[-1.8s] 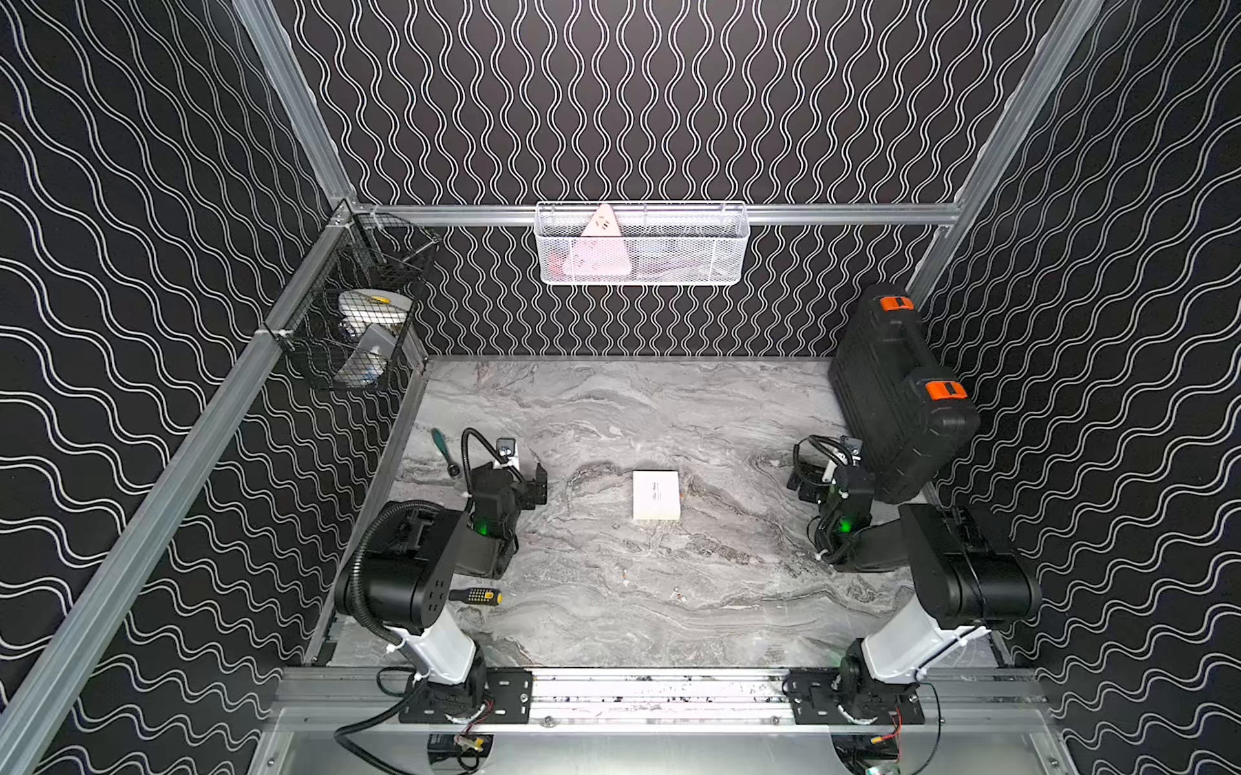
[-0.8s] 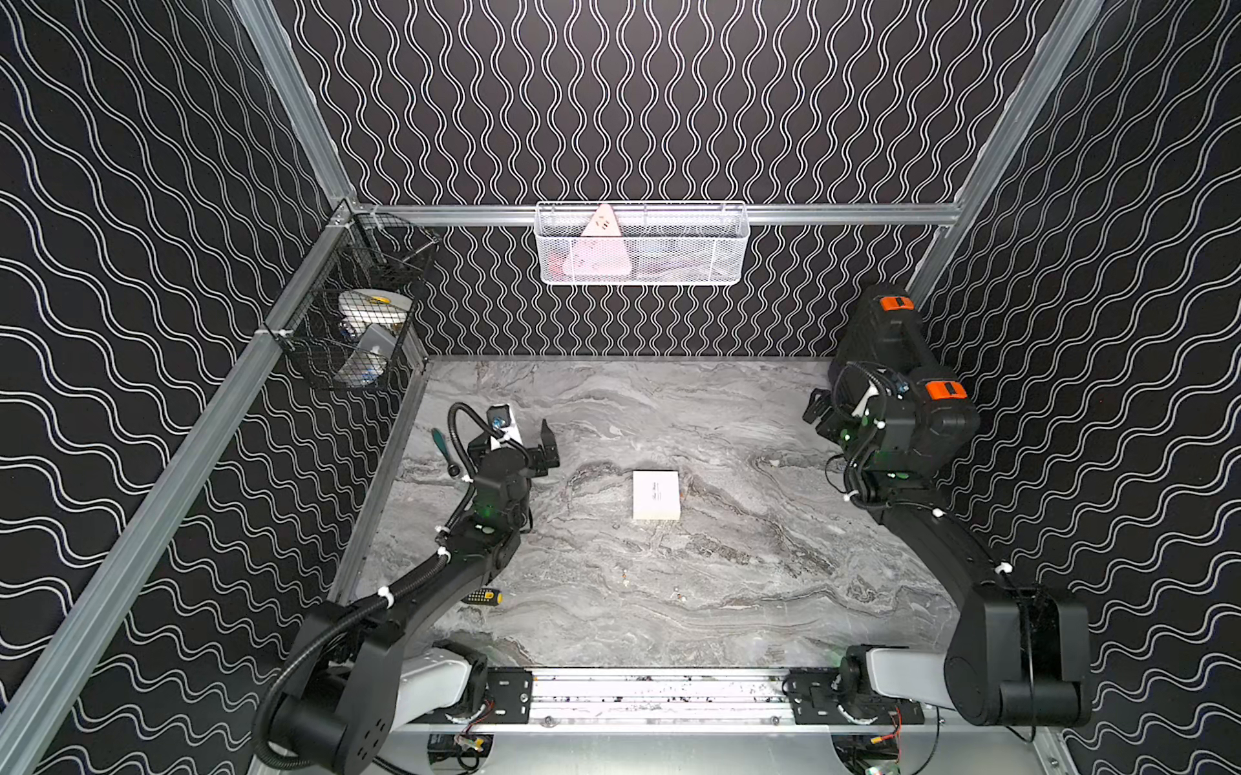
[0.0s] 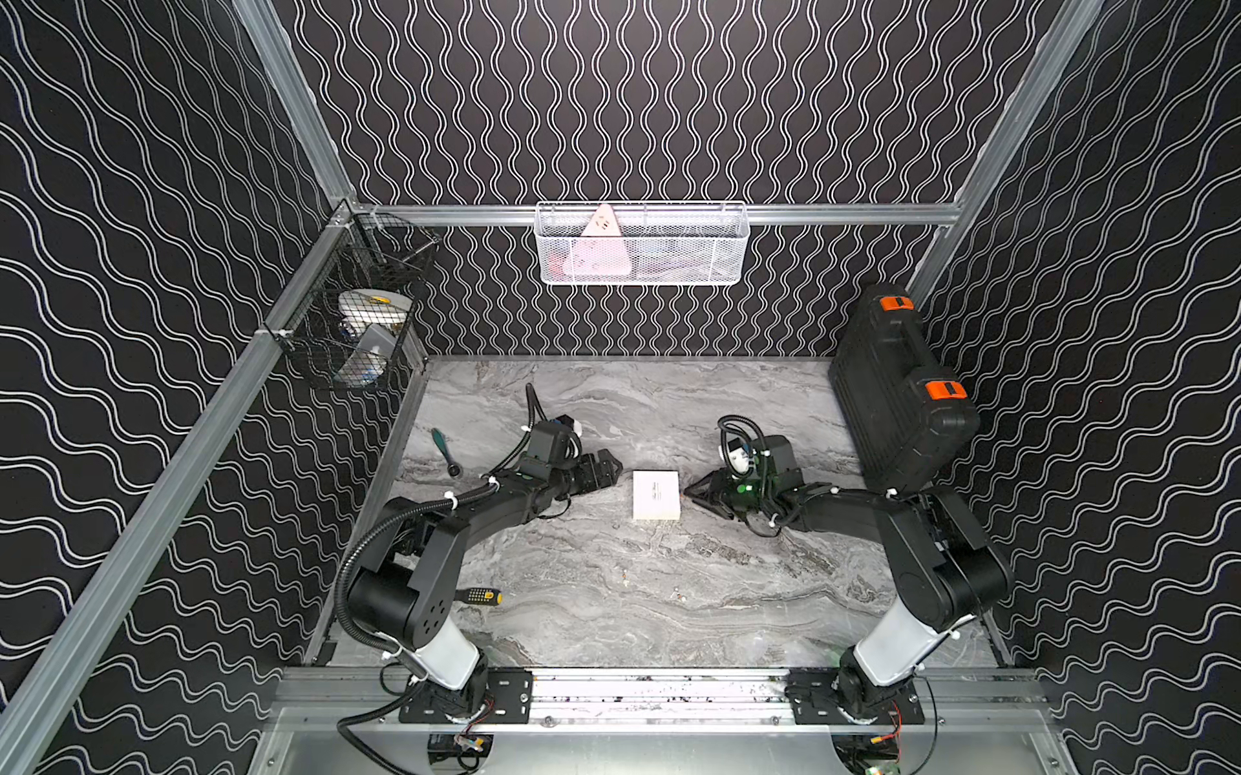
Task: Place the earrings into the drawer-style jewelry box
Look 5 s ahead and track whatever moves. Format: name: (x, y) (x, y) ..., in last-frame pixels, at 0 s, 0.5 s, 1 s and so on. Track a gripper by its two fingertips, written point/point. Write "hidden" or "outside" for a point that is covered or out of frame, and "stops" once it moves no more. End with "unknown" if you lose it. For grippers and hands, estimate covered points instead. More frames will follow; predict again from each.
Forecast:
cream drawer-style jewelry box: (655, 496) (655, 496) (655, 496) (653, 496) (652, 496) (654, 496) (660, 495) (669, 494) (677, 493) stops
robot's left gripper: (587, 478)/(622, 467) (611, 492)/(643, 483) (617, 496)/(647, 487) stops
robot's right gripper: (685, 492)/(693, 498) (685, 493)/(690, 497) (680, 494)/(685, 498) (676, 495)/(679, 497) (675, 493)/(675, 493) (678, 493)/(678, 493) (684, 492)/(684, 492) (703, 491)/(704, 491) (717, 491)/(717, 491) stops

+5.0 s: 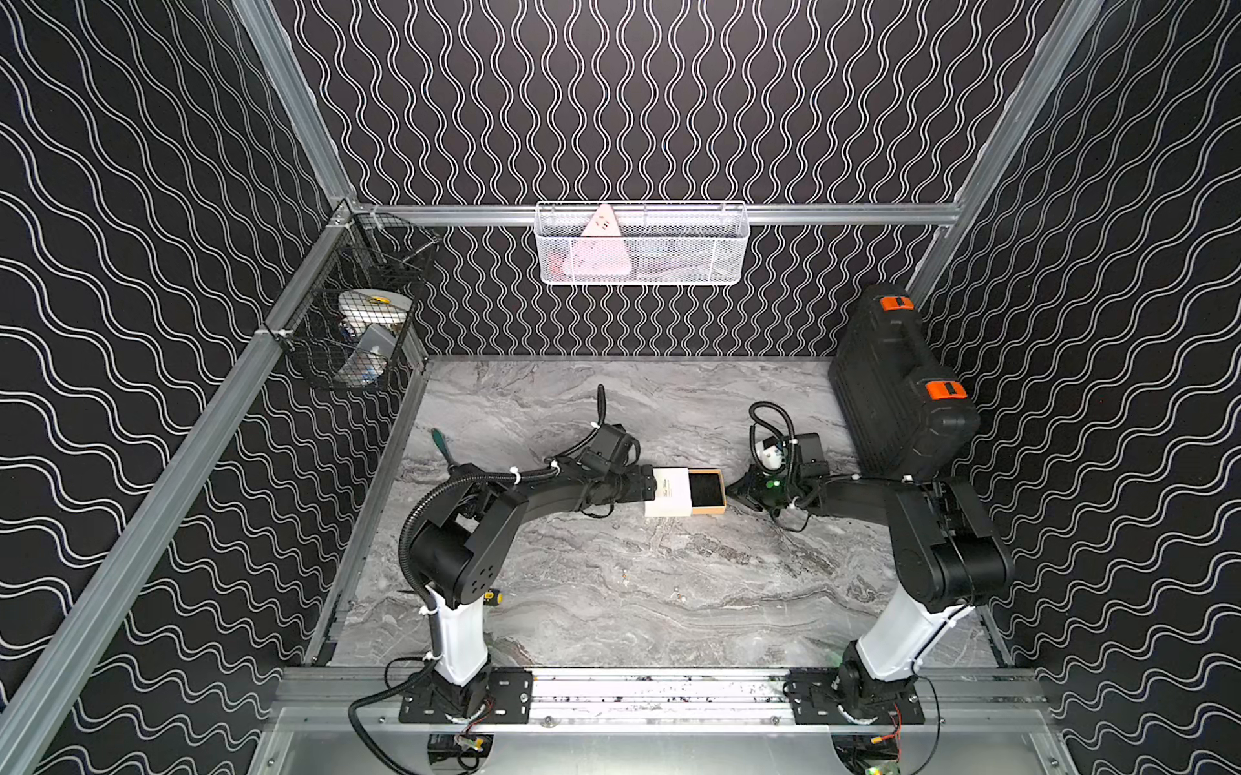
small pearl earring: (677, 587) (677, 587) (677, 587) (677, 587) hidden hidden hidden hidden hidden (690, 548) (694, 547)
robot's left gripper: (618, 490)/(654, 487) (617, 490)/(653, 487) (605, 487)/(648, 484) (592, 487)/(636, 486) (571, 527)/(611, 526) (563, 543)/(602, 542) (563, 544)/(603, 543) (562, 542)/(603, 542) (587, 546)/(624, 549) (660, 555)/(683, 564) (677, 547)/(692, 551)
robot's right gripper: (726, 491)/(726, 491) (726, 491)/(729, 493) (736, 477)/(744, 483) (705, 526)/(713, 528) (676, 582)/(687, 583) (675, 584)/(684, 585) (673, 587)/(680, 588) (674, 585)/(676, 586) (683, 574)/(686, 574) (694, 549)/(696, 550) (696, 546)/(698, 547)

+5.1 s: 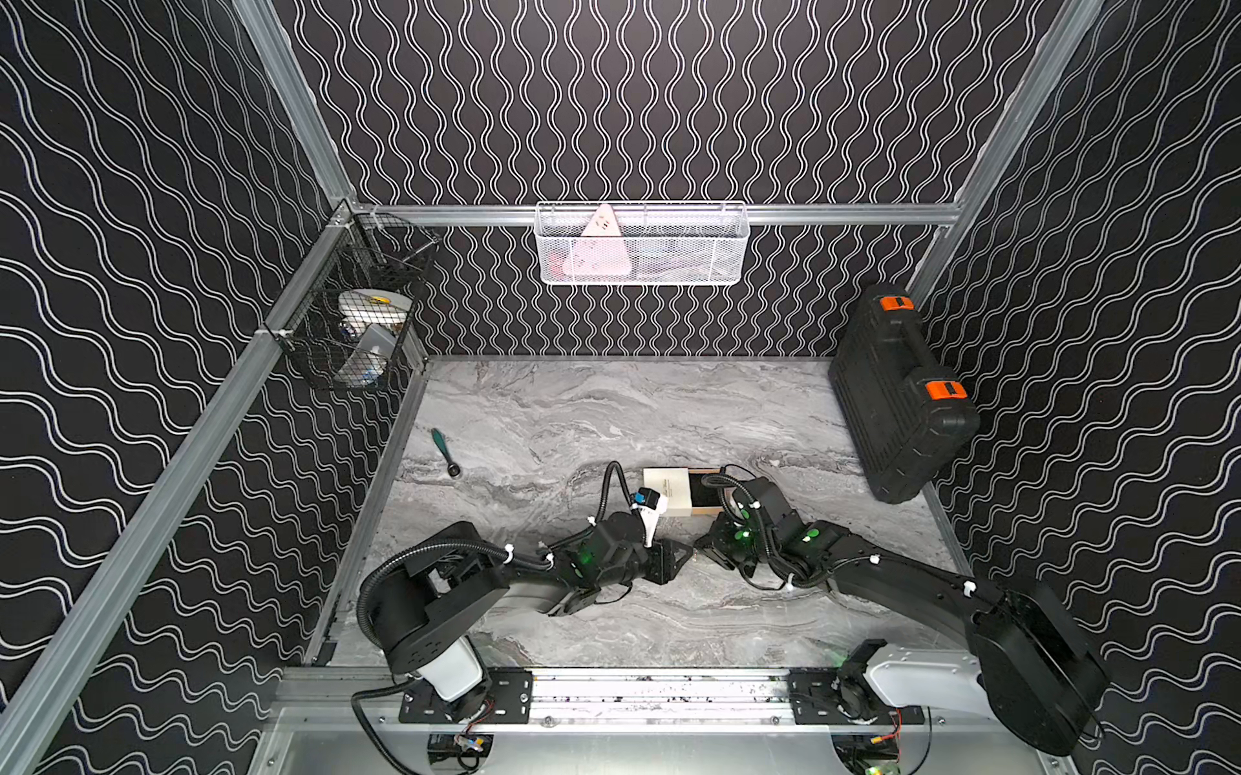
small pearl earring: (694, 546) (696, 546) (696, 546) (696, 545) (698, 529) (700, 528) (702, 529) (704, 529) (705, 527) (704, 527) (699, 516)
robot's left gripper: (678, 548)/(693, 552) (689, 550)/(697, 553) (692, 548)/(695, 549) (693, 547)/(694, 548) (691, 528)/(692, 528) (696, 523)/(697, 524) (697, 529)/(698, 530) (700, 529)/(701, 530) (701, 528)/(702, 529) (700, 527)/(701, 528) (685, 509)/(696, 527)
robot's right gripper: (696, 545)/(698, 547) (697, 544)/(698, 545) (697, 543)/(698, 544) (695, 540)/(701, 545) (717, 500)/(722, 506) (707, 505)/(707, 499) (711, 527)/(708, 517) (708, 530)/(706, 523) (709, 532)/(706, 524) (709, 530)/(708, 527) (706, 521)/(705, 520)

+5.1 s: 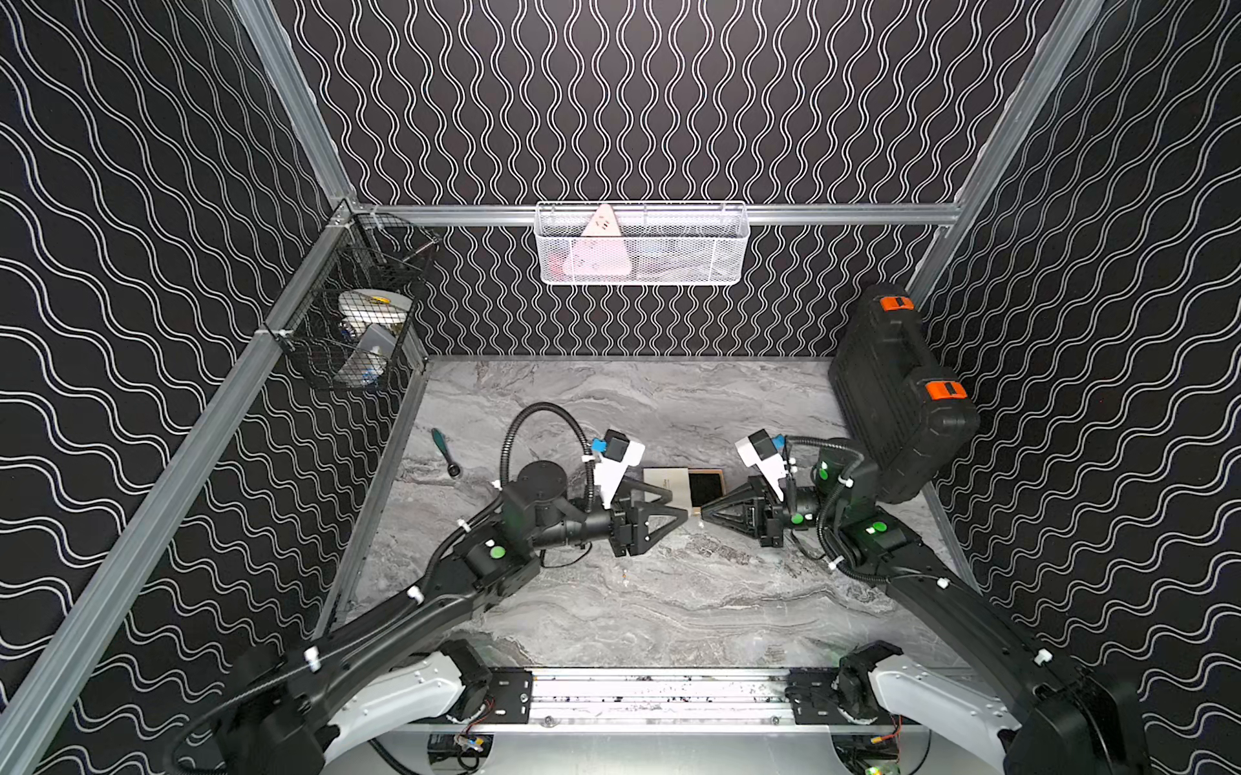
small pearl earring: (698, 513) (704, 486) (718, 497) stops
robot's left gripper: (672, 496)/(687, 516) (635, 483)/(660, 501) (630, 484)/(656, 501) (628, 484)/(653, 500) (617, 483)/(646, 493) (619, 476)/(649, 486) stops
robot's right gripper: (702, 514)/(702, 512) (702, 477)/(703, 477) (719, 499)/(721, 499) (719, 503)/(721, 503) (717, 494)/(719, 494) stops

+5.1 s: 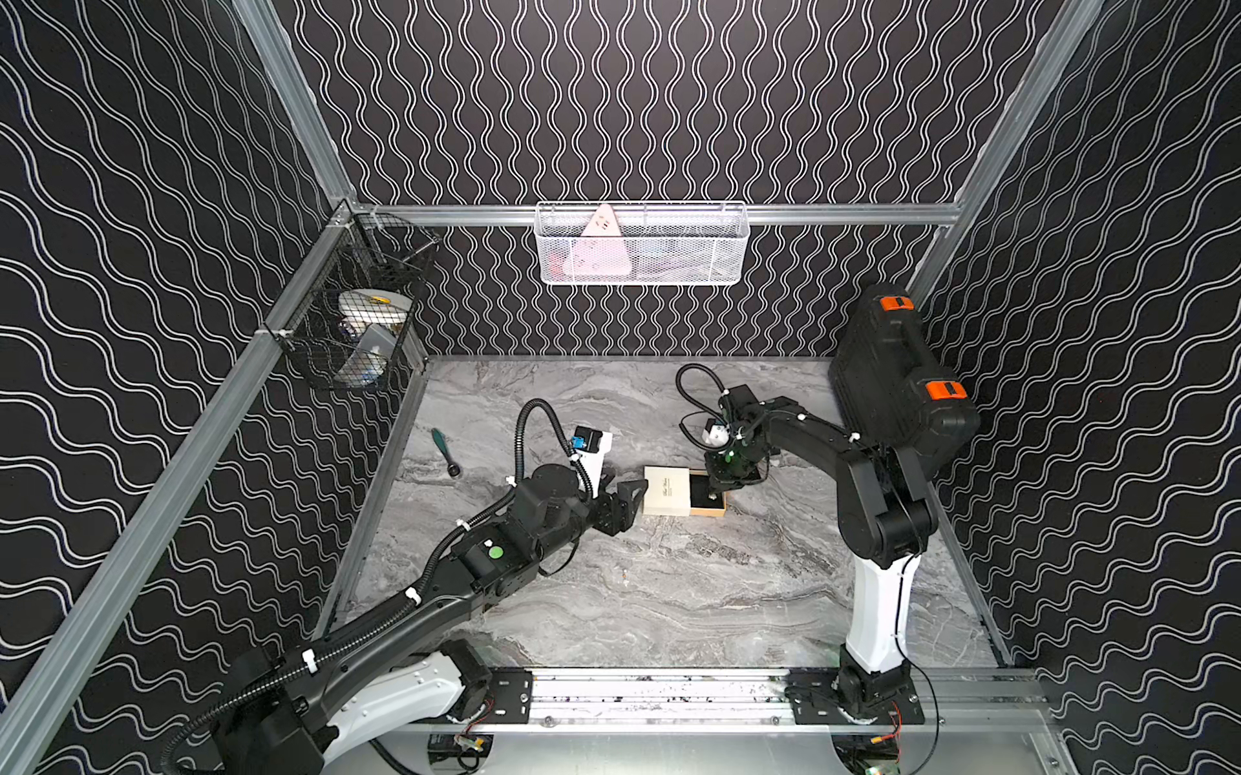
robot's left gripper: (615, 472)/(647, 484) (614, 471)/(646, 483) (612, 471)/(645, 482) (612, 470)/(645, 482) (613, 475)/(646, 484) (587, 506)/(622, 509) (534, 531)/(570, 526) stops
robot's right gripper: (708, 491)/(710, 491) (708, 490)/(710, 490) (705, 489)/(713, 488) (706, 487)/(716, 486) (710, 466)/(717, 466) (693, 510)/(702, 510) (637, 554)/(650, 554) (627, 568)/(638, 562) (625, 575)/(632, 566) stops

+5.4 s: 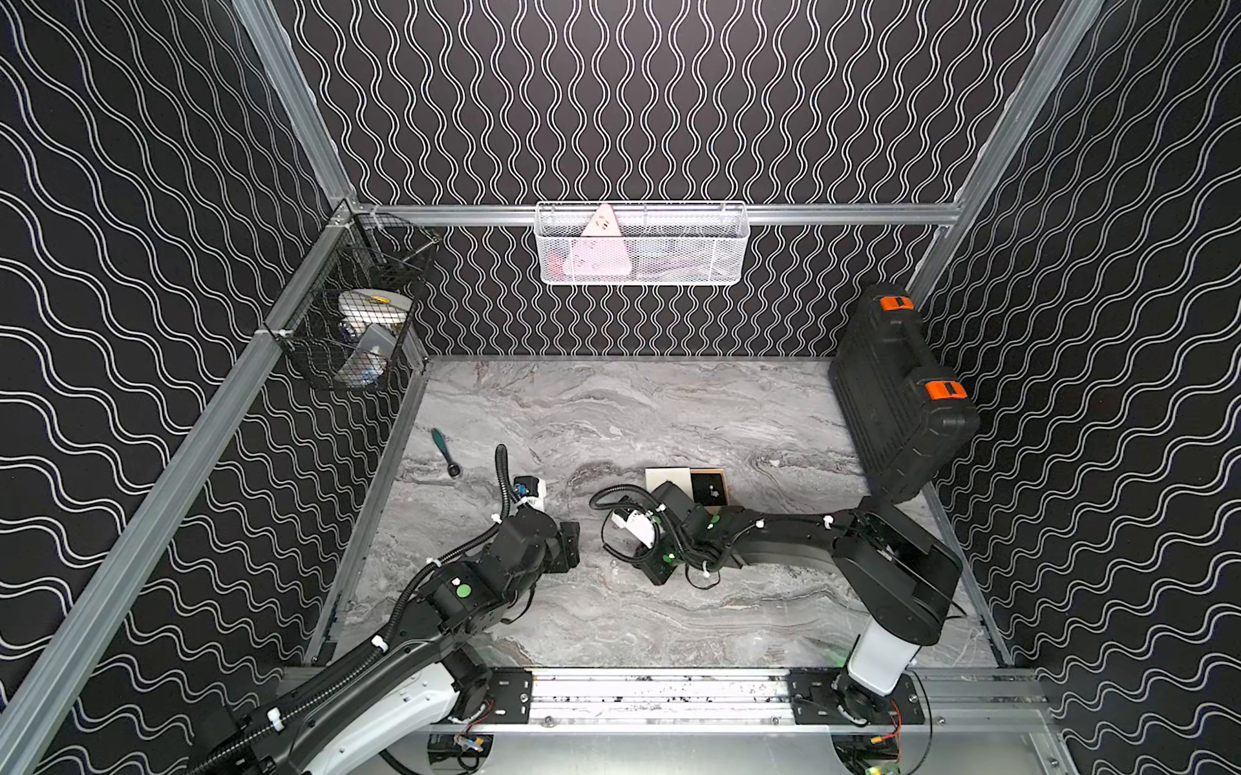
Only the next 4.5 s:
small pearl earring: (626, 581) (626, 581) (626, 581) hidden hidden hidden hidden hidden (672, 539) (671, 550)
robot's left gripper: (542, 528)/(578, 527) (539, 525)/(576, 523) (534, 524)/(570, 521) (530, 524)/(567, 521) (529, 523)/(566, 521) (527, 523)/(565, 520) (529, 525)/(567, 523) (571, 519)/(606, 520) (631, 529)/(659, 530) (655, 540)/(673, 539)
robot's right gripper: (633, 565)/(634, 562) (613, 555)/(624, 550) (612, 560)/(627, 557) (606, 562)/(622, 559) (610, 563)/(619, 561) (611, 561)/(617, 560) (625, 562)/(628, 561) (664, 537)/(667, 535) (675, 547)/(677, 543) (672, 551)/(674, 548)

